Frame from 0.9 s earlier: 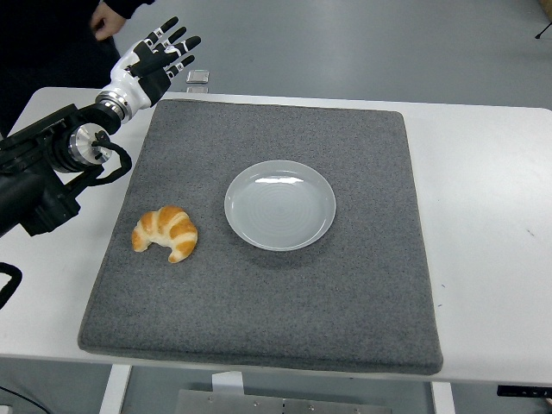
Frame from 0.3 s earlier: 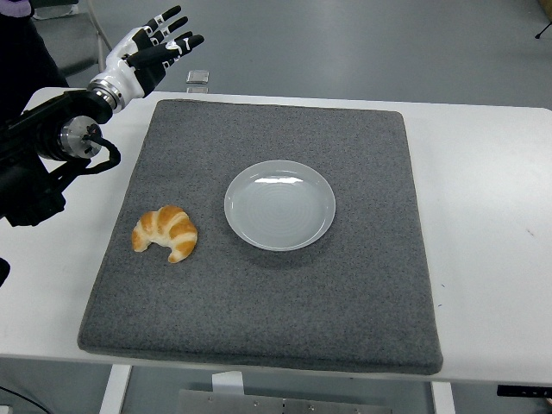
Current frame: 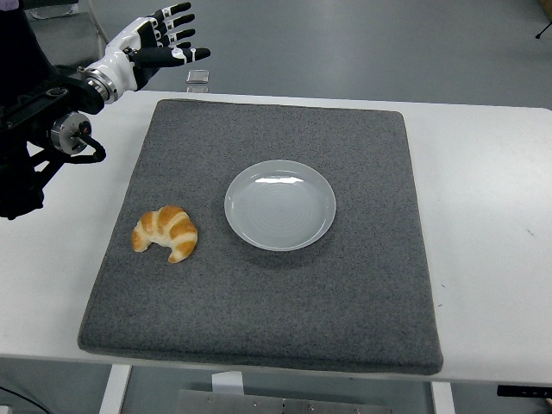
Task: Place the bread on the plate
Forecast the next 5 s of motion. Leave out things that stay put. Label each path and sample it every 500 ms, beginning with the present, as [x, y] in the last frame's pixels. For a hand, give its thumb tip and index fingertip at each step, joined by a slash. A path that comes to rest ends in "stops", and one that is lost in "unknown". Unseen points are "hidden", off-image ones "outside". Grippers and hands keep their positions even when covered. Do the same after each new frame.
croissant: [166, 232] [166, 232] [166, 232] [166, 232] [166, 232] [166, 232] [166, 230] [164, 228] [173, 182] [182, 120] [194, 81]
black and white robot hand: [210, 53]/[190, 5] [207, 119]/[220, 55] [167, 189]/[210, 129] [155, 228]/[206, 177] [151, 254]/[206, 209] [158, 260]/[211, 217] [167, 252]/[206, 226] [168, 244]/[198, 229] [179, 199]/[207, 184] [189, 138]/[219, 121] [201, 99]/[232, 81]

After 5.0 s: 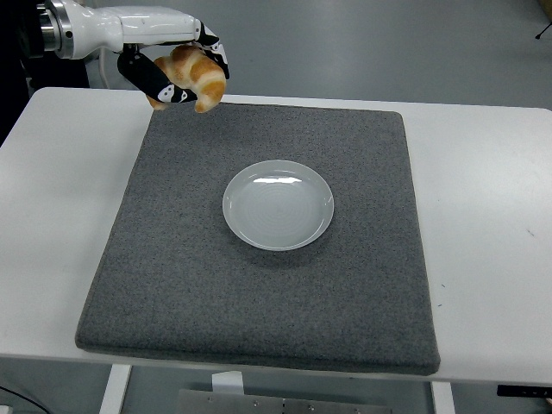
croissant: [189, 78] [248, 114] [281, 155] [280, 189] [270, 200] stops
black and white robot hand: [196, 97]/[228, 78] [253, 131]/[283, 114] [287, 170]/[315, 156] [285, 202]/[312, 190] [276, 213]/[302, 201] [271, 218]/[307, 196] [277, 212]/[327, 166] [291, 158]/[327, 89] [247, 68]/[246, 17] [195, 33]/[176, 0] [179, 32]/[160, 7]

